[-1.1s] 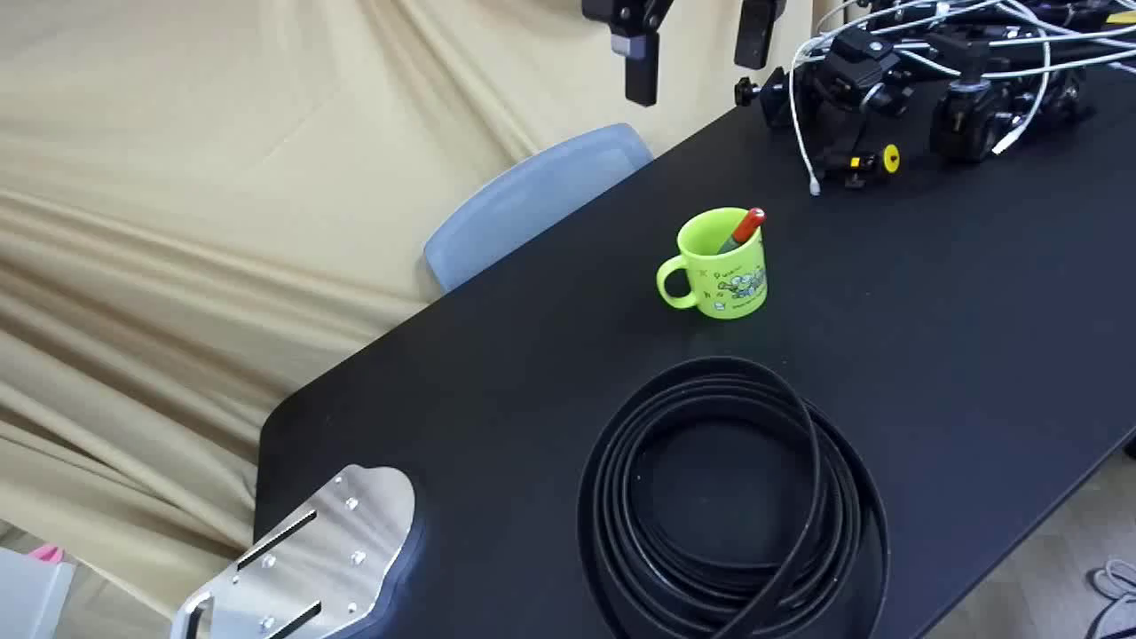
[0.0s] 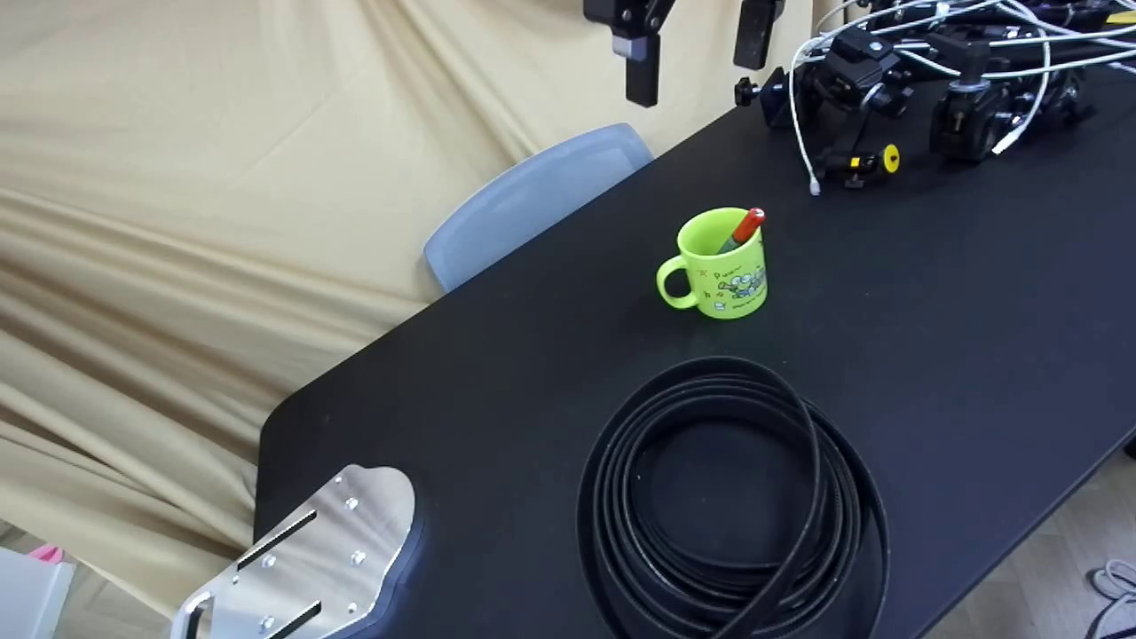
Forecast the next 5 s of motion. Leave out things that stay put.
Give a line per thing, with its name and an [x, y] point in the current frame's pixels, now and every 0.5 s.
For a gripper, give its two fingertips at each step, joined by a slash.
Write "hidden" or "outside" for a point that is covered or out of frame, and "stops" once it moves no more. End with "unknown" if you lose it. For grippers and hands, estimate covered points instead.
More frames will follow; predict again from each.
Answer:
grey marker with red cap: [726, 250] [726, 250] [726, 250] [726, 250] [726, 250] [726, 250] [726, 250] [726, 252] [726, 251] [737, 214] [749, 171]
black two-finger gripper: [643, 103]/[751, 66] [659, 134]/[748, 94] [675, 166]/[746, 122] [677, 200]/[738, 157] [684, 222]/[745, 178] [700, 233]/[762, 189] [715, 238]/[764, 204] [735, 230]/[753, 217] [738, 227]/[754, 217] [749, 188]/[765, 178] [761, 142]/[778, 133]

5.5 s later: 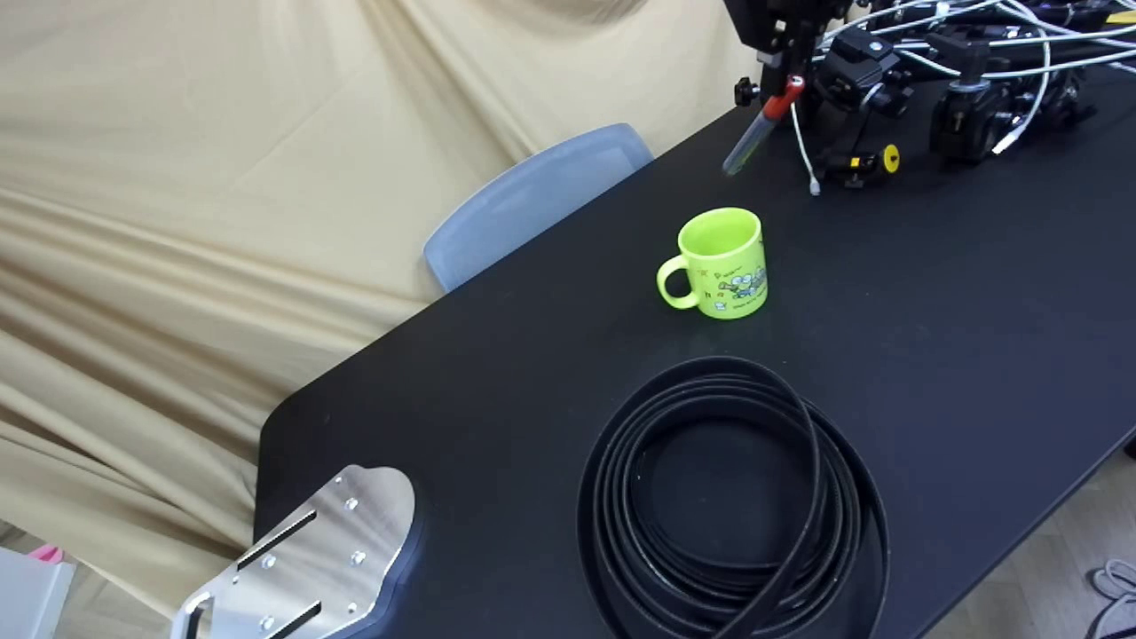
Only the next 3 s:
grey marker with red cap: [761, 126] [787, 145] [812, 164] [829, 185] [846, 203] [864, 213] [877, 243]
black two-finger gripper: [774, 94]/[792, 85] [802, 120]/[818, 111] [828, 145]/[844, 136] [848, 165]/[862, 155] [867, 184]/[881, 173] [880, 188]/[903, 174] [861, 186]/[923, 156]

